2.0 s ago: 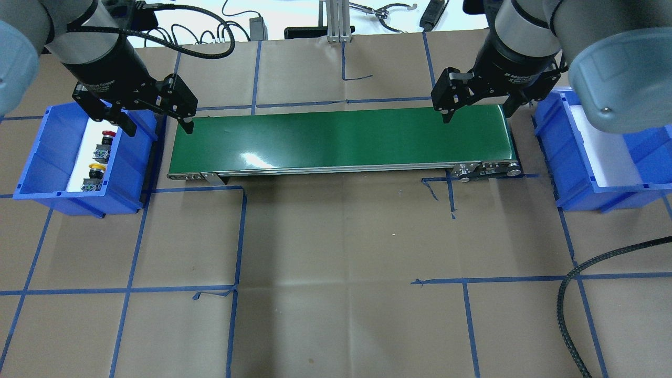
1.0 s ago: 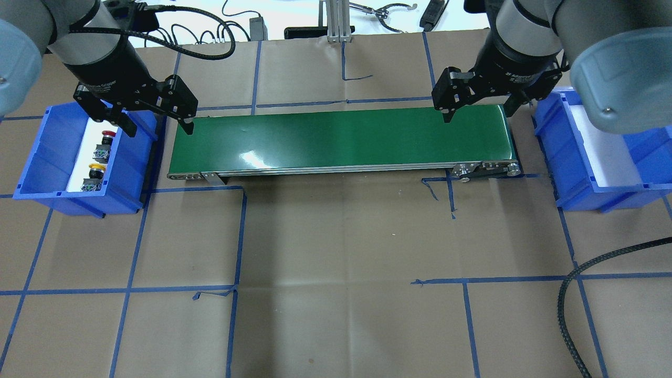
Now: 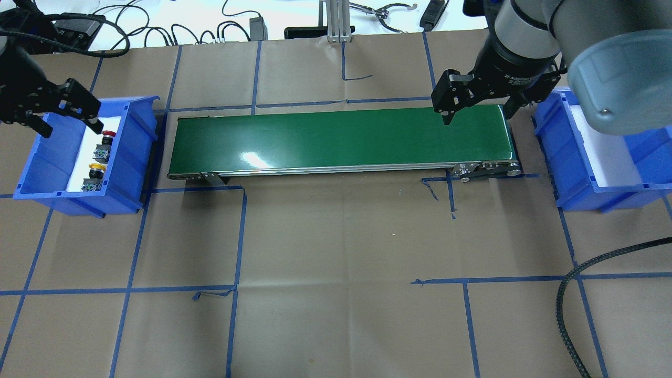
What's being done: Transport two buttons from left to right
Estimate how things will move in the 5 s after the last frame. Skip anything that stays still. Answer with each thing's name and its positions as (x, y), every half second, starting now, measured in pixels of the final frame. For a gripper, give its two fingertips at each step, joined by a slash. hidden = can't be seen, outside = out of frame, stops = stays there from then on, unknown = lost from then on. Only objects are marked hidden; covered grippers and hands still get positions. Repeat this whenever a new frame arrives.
yellow push button: (93, 177) (93, 177) (93, 177) (93, 177) (93, 177) (93, 177) (93, 177) (87, 175) (52, 142) (76, 121) (141, 115)
robot's left gripper: (52, 134)/(99, 131) (6, 146)/(50, 142) (23, 149)/(64, 145) (53, 163)/(90, 160) (75, 180)/(110, 177) (80, 186)/(113, 183) (90, 186)/(106, 185) (79, 174)/(93, 173) (46, 147)/(62, 146) (67, 125)/(83, 124) (133, 117)/(150, 115)

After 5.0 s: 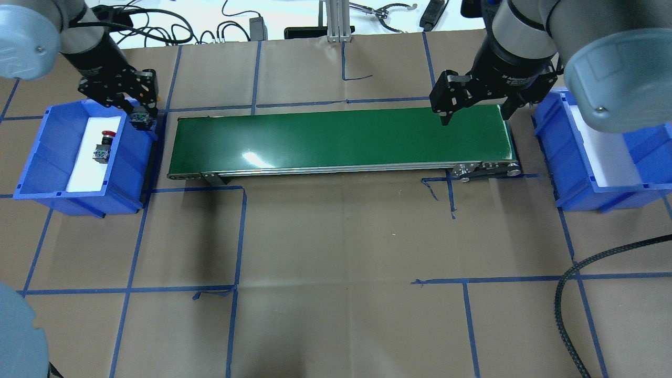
yellow push button: (144, 114) (193, 124) (222, 138) (233, 141) (243, 140) (253, 140) (264, 139) (273, 139) (282, 138) (291, 138) (300, 137)
robot's left gripper: (136, 117)/(153, 115) (196, 131)/(213, 128) (217, 144)/(232, 141) (199, 129)/(236, 122) (174, 100)/(216, 92) (122, 88)/(166, 81) (54, 101)/(94, 98) (46, 114)/(84, 112) (72, 131)/(106, 130) (90, 147)/(122, 146) (95, 150)/(123, 149)

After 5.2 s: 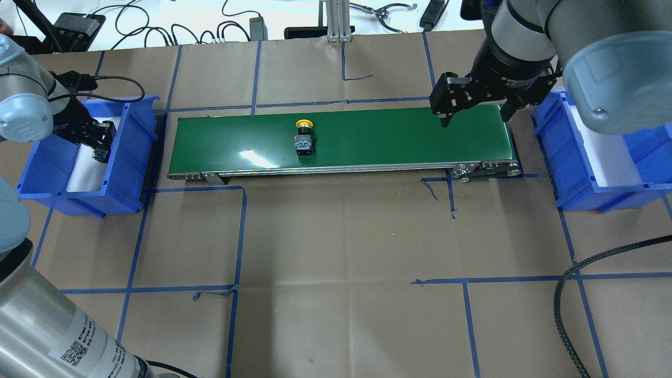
yellow push button: (303, 136) (313, 136) (322, 136) (332, 135) (341, 135) (350, 134) (359, 134) (368, 134) (377, 133) (387, 133) (396, 133)
red push button: (104, 147) (89, 134) (75, 121) (70, 110) (132, 111) (174, 116) (189, 127) (204, 138) (216, 143) (226, 142) (236, 142)
robot's left gripper: (98, 150)/(120, 149) (88, 138)/(103, 137) (53, 118)/(70, 117) (67, 112)/(84, 110) (133, 107)/(152, 104) (174, 124)/(191, 119) (194, 142)/(209, 138) (190, 146)/(216, 139) (177, 136)/(214, 125) (155, 127)/(198, 116) (155, 135)/(203, 125)
robot's right gripper: (445, 121)/(500, 117) (445, 121)/(500, 117) (445, 122)/(500, 118) (445, 122)/(500, 118) (445, 123)/(499, 119) (445, 123)/(499, 119) (445, 123)/(499, 119) (442, 122)/(495, 118) (442, 119)/(495, 116) (441, 117)/(493, 113) (434, 111)/(483, 108)

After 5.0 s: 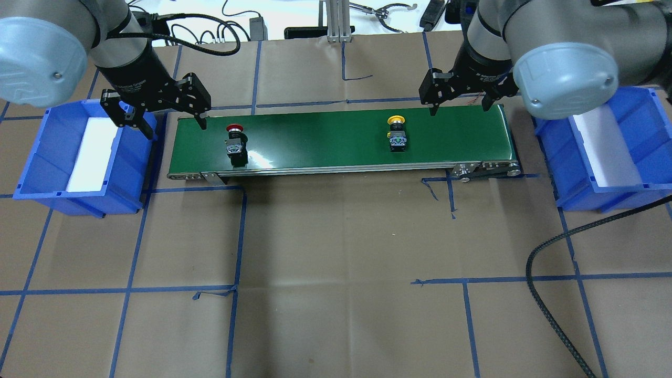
yellow push button: (397, 133) (407, 133) (417, 132) (427, 132) (435, 129) (446, 117) (503, 84) (583, 91) (640, 106) (630, 141) (612, 160)
red push button: (236, 142) (245, 141) (255, 141) (264, 140) (274, 140) (282, 139) (291, 138) (301, 138) (311, 138) (320, 137) (330, 136)
robot's right gripper: (434, 111)/(483, 107) (422, 109)/(465, 107) (414, 112)/(453, 110) (412, 127)/(450, 125) (416, 134)/(442, 132) (431, 118)/(448, 118) (494, 65)/(513, 66) (593, 60)/(612, 57) (622, 107)/(641, 105) (609, 139)/(627, 136) (593, 159)/(609, 156)

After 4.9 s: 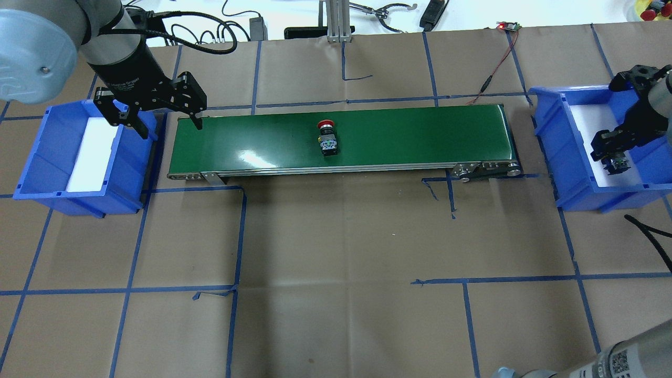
yellow push button: (613, 159) (607, 163) (602, 167) stops
red push button: (328, 136) (337, 136) (347, 136) (357, 135) (367, 135) (377, 134) (387, 134) (397, 133) (407, 133) (418, 133) (428, 132)
robot's right gripper: (595, 156)/(611, 153) (589, 165)/(604, 162) (586, 167)/(602, 165) (585, 161)/(619, 156) (610, 119)/(654, 112) (573, 58)/(622, 50) (476, 58)/(522, 53) (438, 97)/(484, 94) (430, 115)/(473, 113) (423, 121)/(463, 119) (419, 127)/(457, 125)

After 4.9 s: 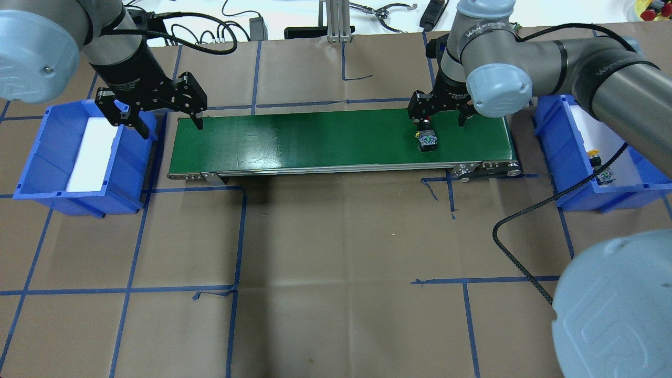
red push button: (425, 132) (436, 131) (446, 124) (456, 117) (523, 74) (616, 54) (609, 89) (597, 109) (591, 121) stops
robot's right gripper: (420, 125)/(459, 123) (419, 134)/(456, 132) (426, 138)/(451, 136) (449, 120)/(467, 118) (527, 67)/(547, 65) (605, 60)/(625, 56) (599, 93)/(616, 91) (584, 114)/(601, 112) (581, 124)/(597, 122) (578, 126)/(600, 123) (583, 109)/(620, 104)

